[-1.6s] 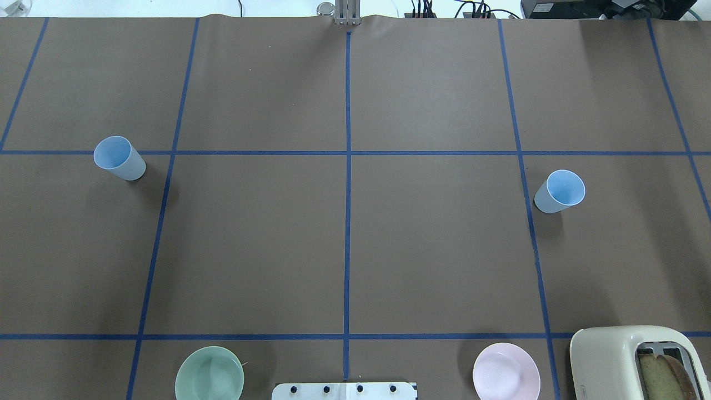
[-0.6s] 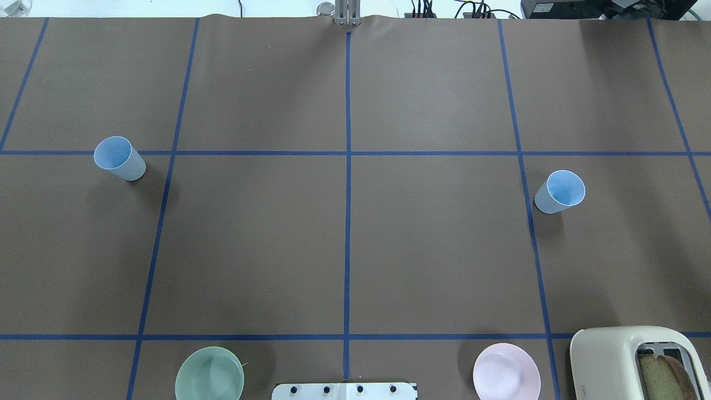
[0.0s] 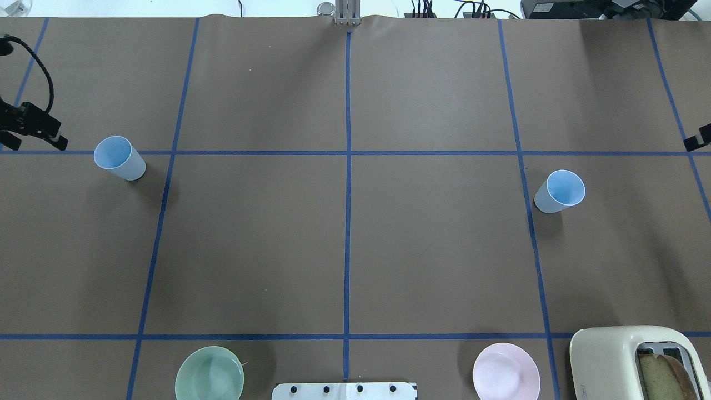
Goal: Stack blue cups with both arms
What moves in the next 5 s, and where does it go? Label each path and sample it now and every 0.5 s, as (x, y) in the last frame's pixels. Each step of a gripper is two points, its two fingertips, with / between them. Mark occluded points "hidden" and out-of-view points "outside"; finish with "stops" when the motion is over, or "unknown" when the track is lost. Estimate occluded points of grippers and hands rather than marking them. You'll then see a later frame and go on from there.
light blue cup: (119, 158) (119, 158) (119, 158) (119, 158) (119, 158) (124, 159) (134, 153) (190, 143) (248, 157) (280, 174) (312, 192)
robot's left gripper: (24, 146)/(67, 147) (51, 151)/(91, 153) (57, 150)/(95, 153) (72, 144)/(106, 146) (91, 154)/(116, 155) (99, 157)/(119, 159) (116, 153)/(117, 153) (176, 147)/(177, 147) (251, 166)/(252, 165) (291, 190)/(292, 190) (317, 211)/(318, 211)
robot's right gripper: (681, 150)/outside (632, 176)/(669, 172) (600, 168)/(637, 169) (579, 166)/(616, 165) (576, 166)/(612, 165) (575, 166)/(611, 165) (575, 166)/(611, 165) (567, 180)/(604, 176) (568, 189)/(601, 184) (568, 190)/(592, 186) (566, 191)/(583, 188)

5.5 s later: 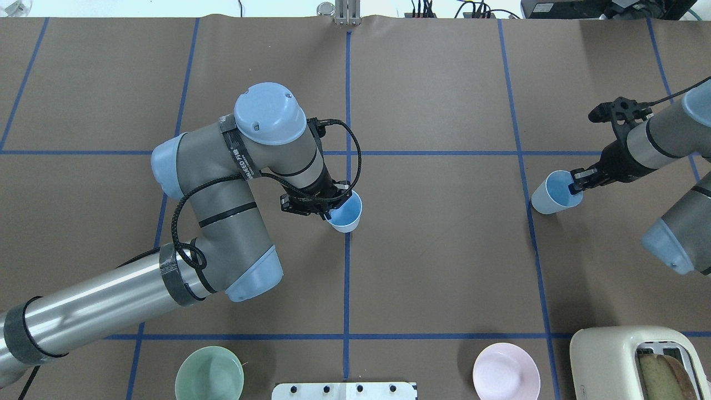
light blue cup: (557, 192) (548, 170) (525, 149) (494, 136) (443, 142) (381, 157) (348, 174) (342, 188) (343, 194) (344, 199) (345, 204)
robot's left gripper: (327, 214)/(328, 213) (329, 212)/(331, 212) (328, 212)/(331, 211) (315, 207)/(349, 202) (282, 177)/(322, 171) (213, 142)/(253, 140) (160, 126)/(197, 130) (148, 125)/(185, 129) stops
robot's right gripper: (571, 189)/(572, 189) (564, 168)/(565, 168) (544, 148)/(545, 148) (515, 131)/(516, 131) (465, 137)/(466, 137) (398, 155)/(399, 155) (363, 172)/(365, 172) (361, 185)/(362, 185) (362, 192)/(364, 192) (365, 193)/(367, 193) (354, 190)/(377, 187)

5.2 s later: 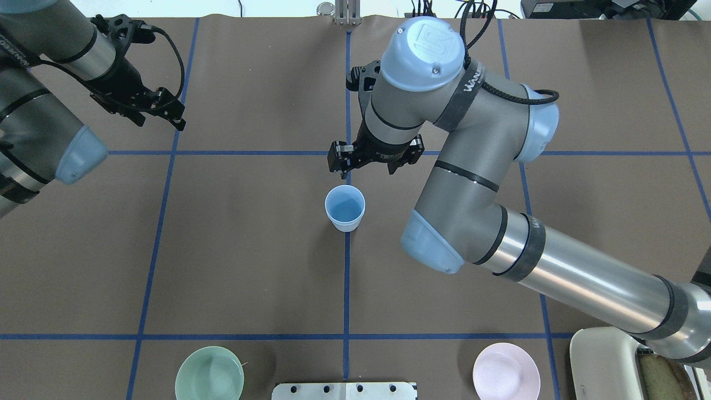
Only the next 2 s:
robot's left gripper: (144, 122)/(182, 126) (114, 103)/(152, 108) (52, 88)/(91, 97) outside/(13, 103) outside
robot's right gripper: (347, 177)/(387, 172) (408, 115)/(455, 116) (525, 77)/(572, 74) (643, 78)/(693, 80) outside

